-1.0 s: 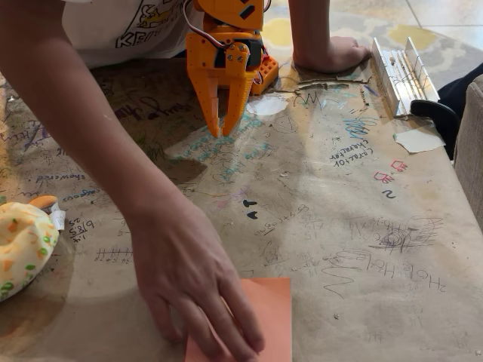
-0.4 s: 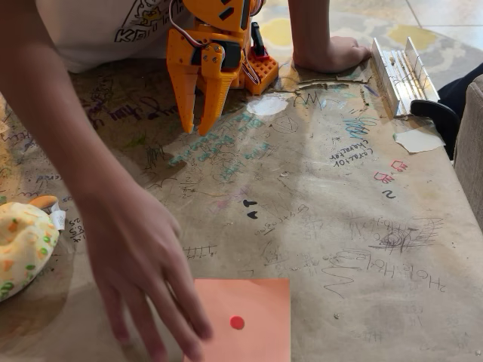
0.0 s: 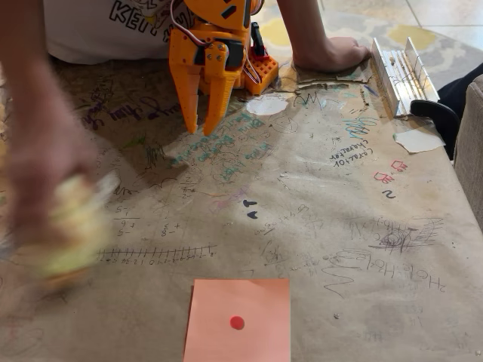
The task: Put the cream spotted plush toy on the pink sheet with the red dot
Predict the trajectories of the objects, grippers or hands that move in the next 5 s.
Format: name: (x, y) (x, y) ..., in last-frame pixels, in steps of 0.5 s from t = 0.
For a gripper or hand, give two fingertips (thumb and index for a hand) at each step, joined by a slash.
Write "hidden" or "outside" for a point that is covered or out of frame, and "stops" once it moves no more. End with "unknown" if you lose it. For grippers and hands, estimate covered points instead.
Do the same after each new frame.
cream spotted plush toy: (63, 232) (224, 184) (224, 184) (224, 184) (224, 184) (220, 185) (208, 186) hidden hidden hidden hidden
orange robot gripper: (192, 134)/(206, 135) (188, 133)/(203, 135) (187, 133)/(202, 136) (198, 136)/(214, 137) (195, 101)/(218, 99) (191, 100)/(217, 99) (184, 149)/(210, 156) outside outside outside outside
human hand on the left: (94, 198)/(49, 249) (189, 87)/(163, 140) outside outside outside outside outside outside outside outside outside
human hand on the right: (349, 42)/(369, 53) (349, 42)/(369, 53) (325, 18)/(331, 35) outside outside outside outside outside outside outside outside

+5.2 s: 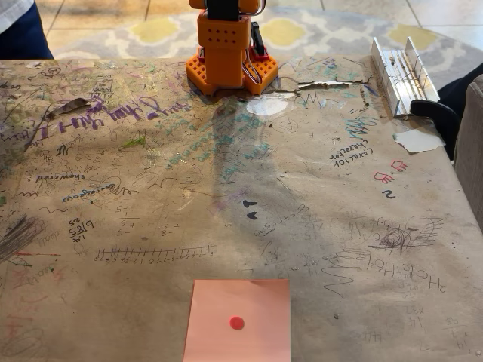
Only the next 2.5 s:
orange robot gripper: outside (278, 188)/(289, 186) (264, 195)/(276, 194) (261, 178)/(273, 177) (218, 129)/(227, 129) (211, 132)/(221, 131)

